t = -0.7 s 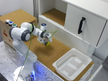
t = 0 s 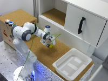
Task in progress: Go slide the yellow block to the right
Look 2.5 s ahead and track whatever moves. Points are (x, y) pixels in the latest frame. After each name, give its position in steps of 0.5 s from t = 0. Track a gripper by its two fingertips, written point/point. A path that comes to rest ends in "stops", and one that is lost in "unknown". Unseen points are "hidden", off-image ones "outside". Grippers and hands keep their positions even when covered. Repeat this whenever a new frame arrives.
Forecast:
yellow block: (51, 46) (54, 48) (54, 48) stops
gripper: (50, 43)/(50, 43) (53, 45)/(53, 45) (55, 45)/(55, 45) (53, 42)/(53, 42) (48, 38)/(45, 36) (42, 36)/(38, 34)

